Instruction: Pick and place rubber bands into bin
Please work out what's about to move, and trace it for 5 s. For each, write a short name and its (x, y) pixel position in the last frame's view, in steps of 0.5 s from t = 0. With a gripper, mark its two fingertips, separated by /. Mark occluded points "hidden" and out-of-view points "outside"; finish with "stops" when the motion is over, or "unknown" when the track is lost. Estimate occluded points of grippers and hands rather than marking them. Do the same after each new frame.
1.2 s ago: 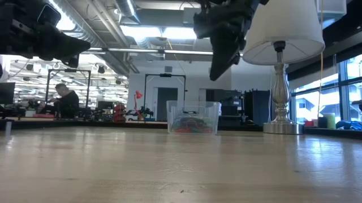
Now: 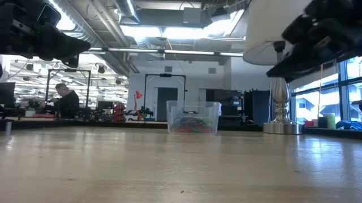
robot's right gripper: (266, 75)/(266, 75) (280, 51)/(280, 51) (283, 44)/(283, 44) (283, 56)/(283, 56) (282, 54)/(282, 54) (291, 49)/(291, 49) (290, 49)/(290, 49) stops

